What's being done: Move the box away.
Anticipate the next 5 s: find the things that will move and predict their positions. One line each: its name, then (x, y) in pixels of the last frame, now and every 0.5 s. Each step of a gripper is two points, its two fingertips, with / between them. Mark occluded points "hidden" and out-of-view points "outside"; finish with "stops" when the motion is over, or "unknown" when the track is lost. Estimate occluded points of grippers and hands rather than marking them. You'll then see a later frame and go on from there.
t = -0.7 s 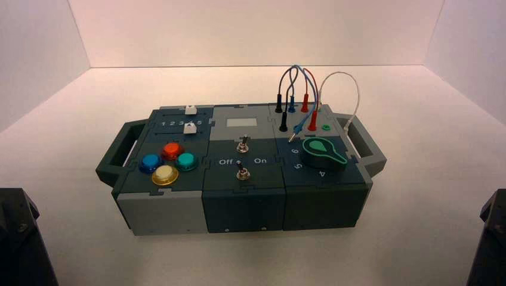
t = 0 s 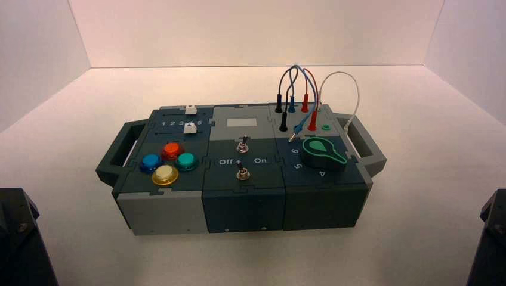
control box with buttons and switches: (242, 166) (242, 166) (242, 166) (242, 166) (242, 166) (242, 166) (242, 166) (242, 165) (240, 156) (237, 146) (235, 136)
robot's left gripper: outside outside (163, 48)/(163, 48) (168, 127)/(169, 127) (128, 188)/(128, 188) (122, 222)/(123, 223) (145, 229)/(145, 229) (153, 223)/(154, 223) (161, 203)/(162, 203) (155, 190)/(155, 190) (162, 173)/(162, 173)
robot's right gripper: outside outside (359, 59)/(359, 59) (319, 144)/(320, 144) (333, 192)/(333, 192) (331, 207)/(331, 207) (330, 216)/(330, 216) (327, 217)/(327, 217) (318, 197)/(318, 197) (306, 188)/(307, 188) (306, 175)/(307, 174)

